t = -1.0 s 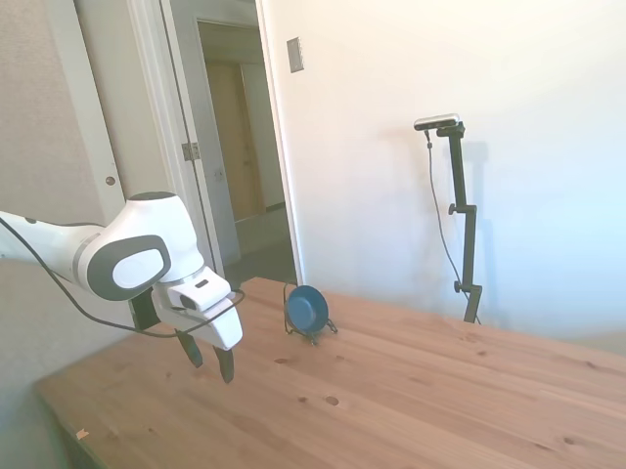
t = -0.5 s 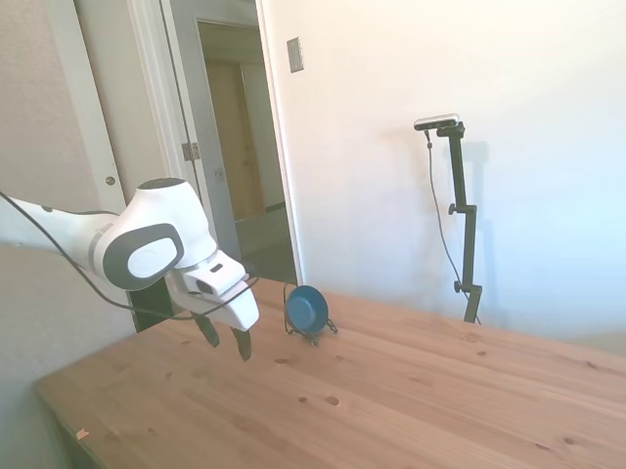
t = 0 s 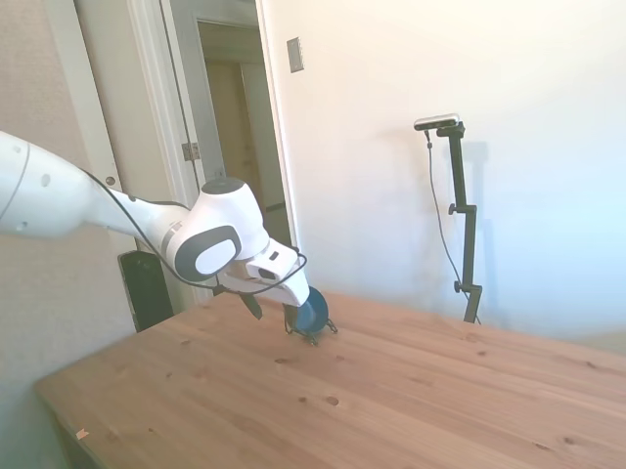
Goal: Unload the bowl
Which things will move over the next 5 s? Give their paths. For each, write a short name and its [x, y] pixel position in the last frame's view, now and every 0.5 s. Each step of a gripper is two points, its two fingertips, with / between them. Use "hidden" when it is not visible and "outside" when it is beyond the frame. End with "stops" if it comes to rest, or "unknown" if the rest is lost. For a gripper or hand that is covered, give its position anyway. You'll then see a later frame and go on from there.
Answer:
blue bowl: [306, 310] [306, 310] [306, 310] [306, 310] [306, 310] [306, 310] [306, 310] [307, 304] [307, 299] [289, 301] [252, 332]
gripper: [294, 323]/[263, 314] [305, 299]/[275, 295] [300, 301]/[270, 298] [306, 312]/[276, 308] [301, 312]/[270, 311] [298, 314]/[267, 313] [293, 313]/[271, 313] [287, 311]/[278, 311] [284, 306]/[284, 306] [262, 289]/[262, 289] [223, 323]/[223, 323]

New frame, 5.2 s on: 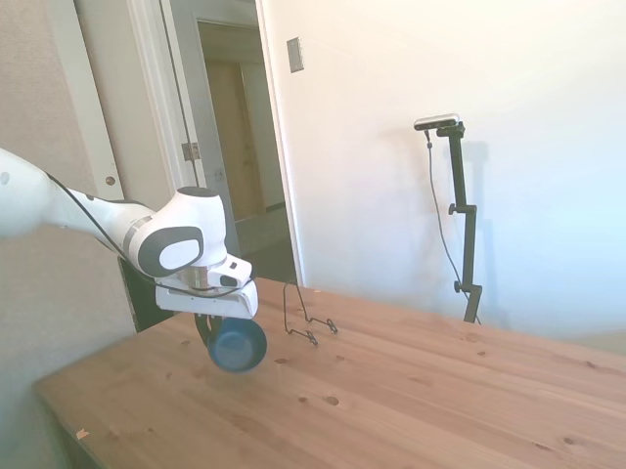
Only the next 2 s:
blue bowl: [237, 344] [238, 376] [250, 386] [255, 388] [255, 389]
gripper: [211, 345]/[211, 345] [208, 377]/[208, 377] [224, 381]/[224, 381] [233, 382]/[223, 381] [253, 363]/[228, 361]

